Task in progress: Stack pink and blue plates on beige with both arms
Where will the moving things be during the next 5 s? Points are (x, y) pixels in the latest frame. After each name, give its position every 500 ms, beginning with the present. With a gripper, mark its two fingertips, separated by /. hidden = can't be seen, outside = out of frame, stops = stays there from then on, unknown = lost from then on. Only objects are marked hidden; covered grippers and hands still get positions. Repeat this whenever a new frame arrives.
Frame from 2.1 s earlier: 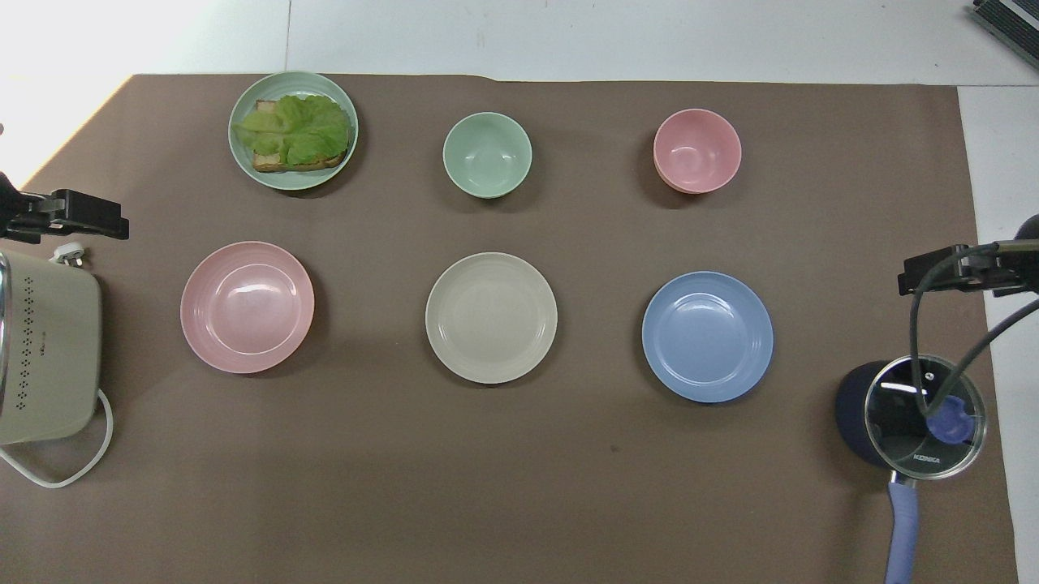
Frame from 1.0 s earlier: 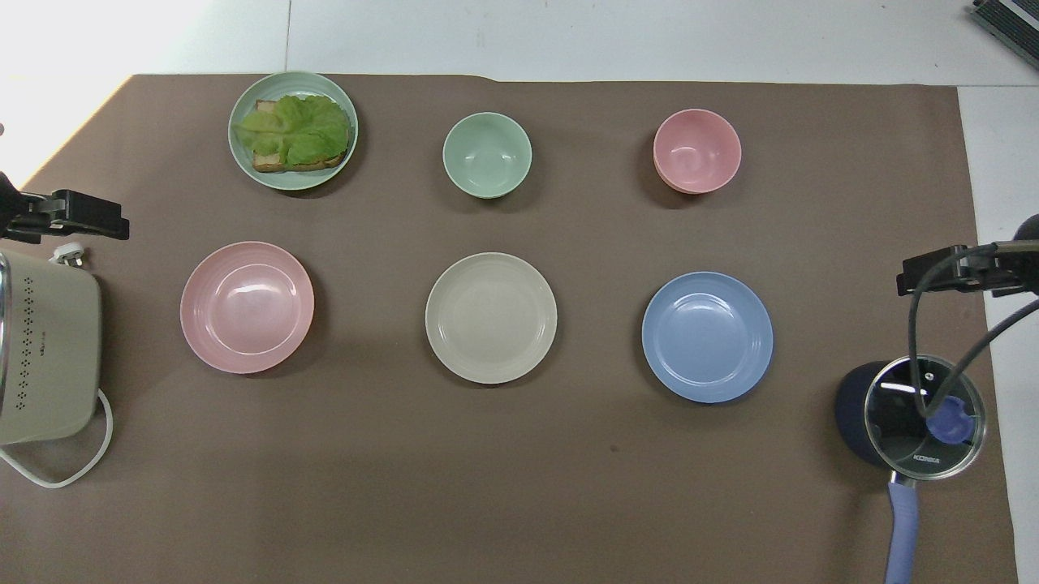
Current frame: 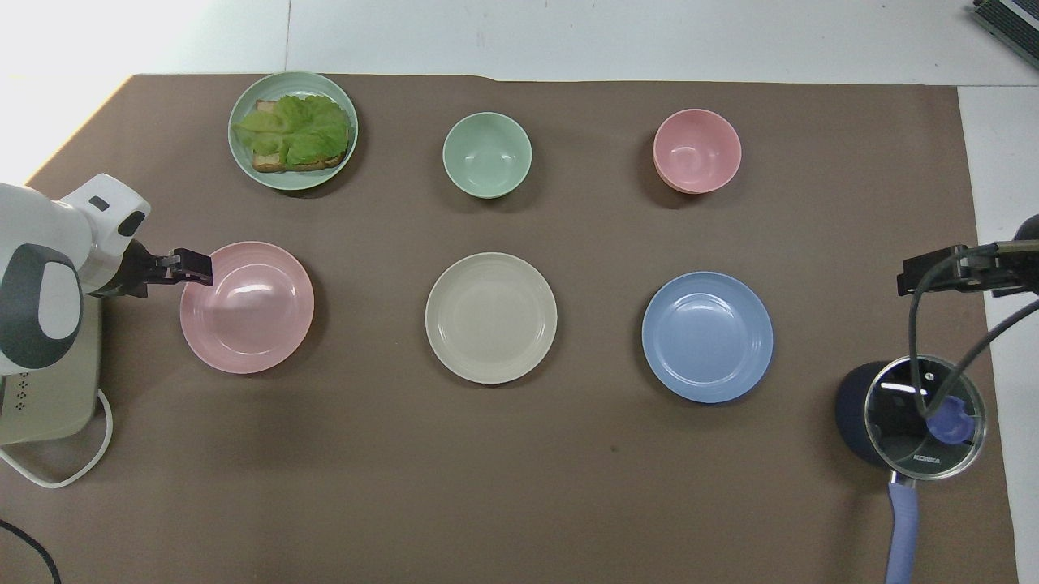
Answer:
pink plate: (247, 307) (247, 307) (247, 307) (244, 309) (241, 311) (363, 312) (471, 324) (490, 318) stops
robot's left gripper: (207, 277)/(146, 288) (218, 301)/(160, 315) (200, 312)/(146, 325) (183, 324)/(174, 326) (162, 326)/(159, 327) (310, 321)/(307, 322) (408, 339)/(406, 339) (428, 328)/(380, 340) (291, 264)/(228, 278) (186, 232)/(110, 240) (178, 233)/(99, 241)
robot's right gripper: (997, 286)/(906, 285) (1003, 286)/(911, 285) (1003, 283)/(911, 282) (1002, 274)/(910, 272) (999, 274)/(908, 273) (998, 270)/(906, 269) (997, 270)/(906, 269) (995, 271)/(904, 270) (957, 273)/(874, 272) (877, 306)/(808, 307) (828, 322)/(766, 324)

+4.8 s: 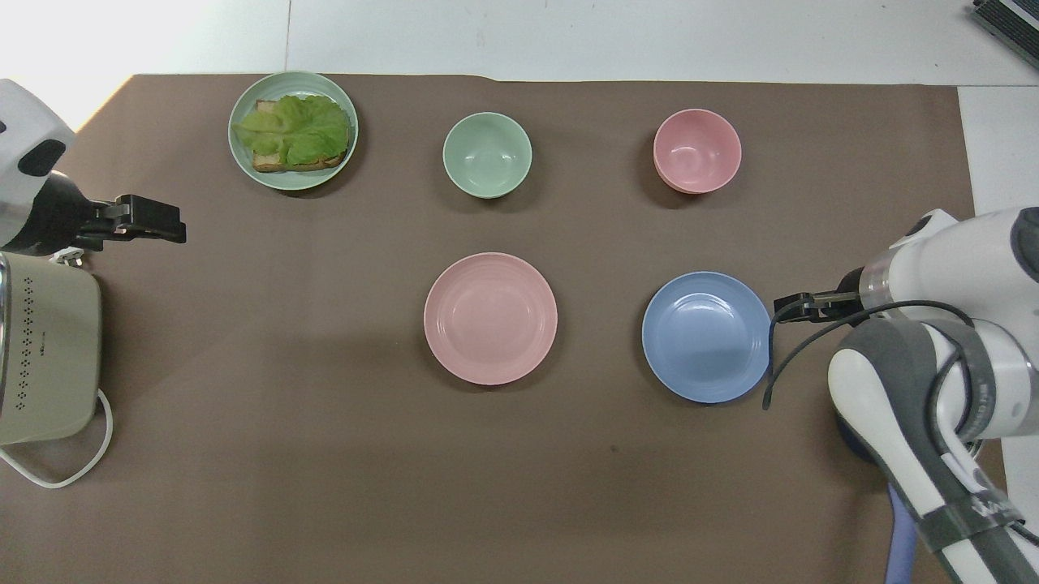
blue plate: (708, 336) (708, 336) (708, 336) (707, 335) (702, 333) (701, 333) (570, 277) (519, 268) (506, 286) (495, 312) (492, 318)
robot's left gripper: (177, 232)/(98, 240) (178, 233)/(100, 241) (179, 243)/(101, 251) (168, 257)/(88, 263) (154, 254)/(70, 258) stops
robot's right gripper: (843, 316)/(778, 319) (817, 330)/(759, 332) (801, 338)/(754, 338) (781, 344)/(762, 342) (774, 340)/(772, 339) (744, 295)/(742, 295) (644, 279)/(642, 279) (587, 288)/(584, 288) (576, 314)/(574, 314) (582, 325)/(559, 320) (603, 307)/(544, 294)

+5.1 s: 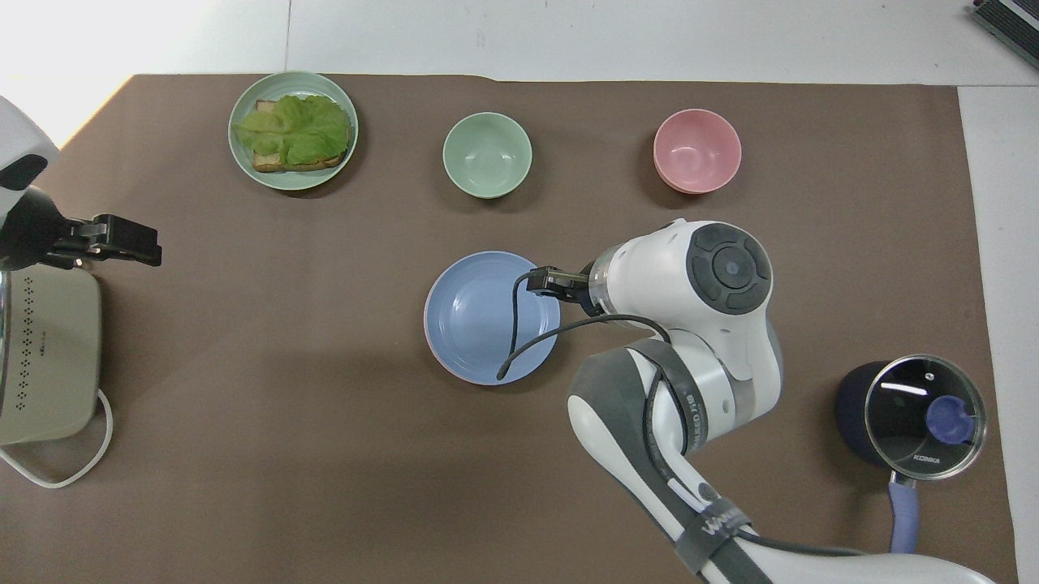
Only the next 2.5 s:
robot's right gripper: (612, 301)/(552, 287) (748, 273)/(680, 253) (914, 243)/(834, 225) (971, 262)/(878, 247) (981, 269)/(885, 255) (988, 276)/(892, 266)

